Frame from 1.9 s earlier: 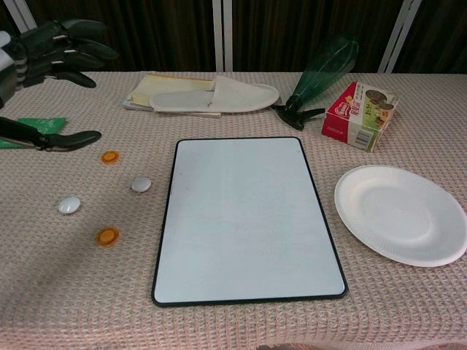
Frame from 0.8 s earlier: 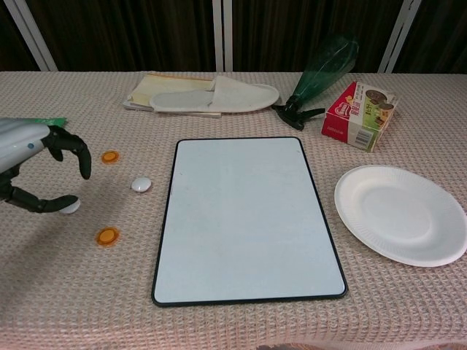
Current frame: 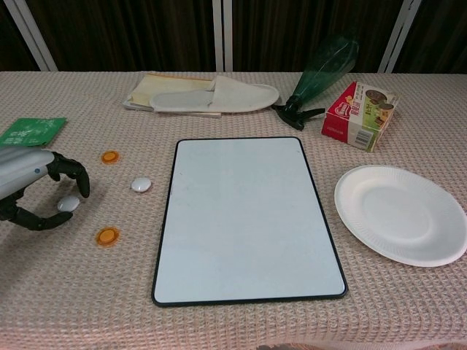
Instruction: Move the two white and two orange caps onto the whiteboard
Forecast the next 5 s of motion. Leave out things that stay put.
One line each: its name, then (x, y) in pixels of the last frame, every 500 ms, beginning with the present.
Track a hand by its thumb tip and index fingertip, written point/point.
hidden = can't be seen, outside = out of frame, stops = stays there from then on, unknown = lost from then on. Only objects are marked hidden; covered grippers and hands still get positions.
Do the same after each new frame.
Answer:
white round cap: (69, 204) (69, 203) (66, 198) (122, 157) (209, 153) (233, 159) (236, 164) (239, 168) stops
five-fingered robot hand: (71, 214)/(85, 196) (69, 214)/(81, 195) (67, 209)/(77, 192) (120, 169)/(134, 151) (207, 165)/(222, 150) (231, 168)/(244, 155) (231, 173)/(247, 159) (195, 168)/(227, 133) (140, 198)/(170, 166) (139, 195)/(155, 178) (136, 194)/(150, 178)

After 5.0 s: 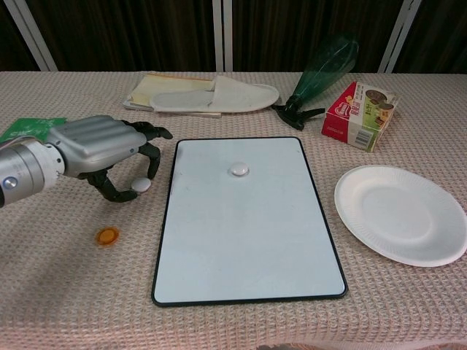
white round cap: (141, 184) (148, 183) (175, 168) (247, 171) (252, 174) (246, 179) stops
five-fingered robot hand: (136, 194)/(150, 178) (142, 190)/(154, 177) (169, 176)/(182, 162) (240, 179)/(254, 165) (246, 182)/(259, 168) (239, 185)/(252, 172) (238, 186)/(251, 173) (237, 186)/(256, 170) (231, 182)/(260, 157) (167, 147)/(193, 120) (120, 161)/(142, 135)

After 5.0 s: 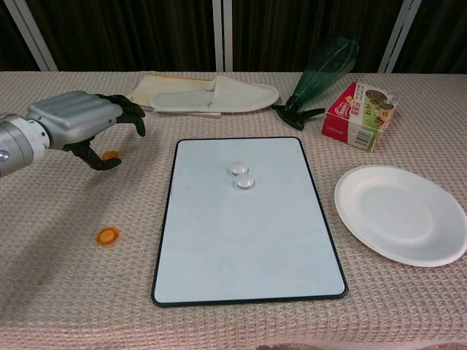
orange round cap: (109, 157) (109, 156) (110, 156) (121, 152) (161, 151) (202, 161) (208, 167) (208, 170) (208, 173) stops
five-fingered robot hand: (120, 161)/(142, 135) (110, 164)/(128, 143) (106, 165)/(118, 148) (117, 160)/(127, 146) (156, 160)/(168, 145) (196, 170)/(209, 156) (203, 176)/(215, 161) (203, 178)/(215, 164) (199, 179)/(223, 154) (139, 194)/(172, 157) (92, 233)/(134, 184)

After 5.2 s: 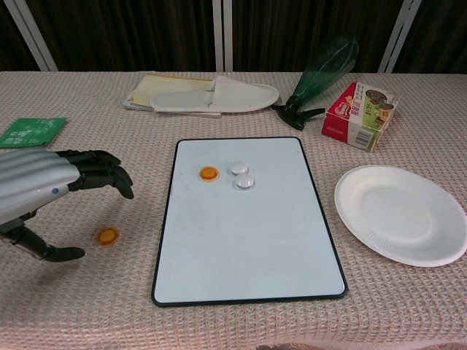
orange round cap: (107, 236) (107, 236) (108, 235) (108, 234) (109, 231) (139, 208) (188, 184) (210, 187) (218, 188) (220, 186) (219, 184)
five-fingered robot hand: (84, 252)/(131, 198) (95, 253)/(134, 211) (100, 245)/(127, 219) (99, 244)/(120, 223) (99, 239)/(117, 221) (129, 216)/(146, 198) (179, 191)/(195, 175) (202, 193)/(217, 178) (211, 194)/(223, 180) (213, 192)/(224, 179) (211, 190)/(226, 177)

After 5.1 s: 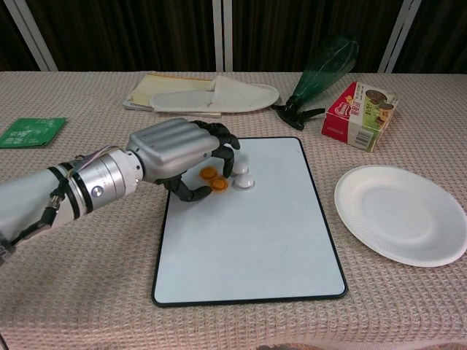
five-fingered robot hand: (211, 190)/(226, 176) (207, 192)/(228, 173) (197, 178)/(218, 157) (194, 176)/(219, 157) (204, 187)/(231, 168) (205, 193)/(231, 175) (203, 197)/(228, 182) (204, 188)/(230, 174) (195, 187)/(223, 173) (194, 196)/(223, 181) (195, 200)/(225, 186)

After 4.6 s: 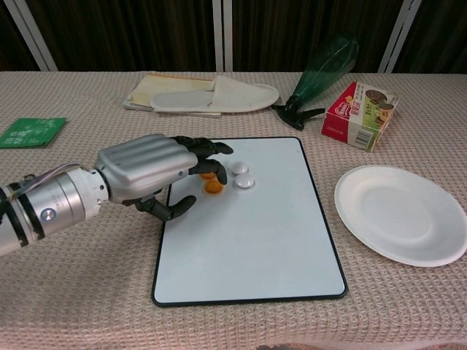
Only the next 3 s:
five-fingered robot hand: (195, 198)/(224, 183) (196, 201)/(225, 187) (196, 203)/(225, 190) (192, 203)/(222, 190) (194, 174)/(231, 141) outside outside

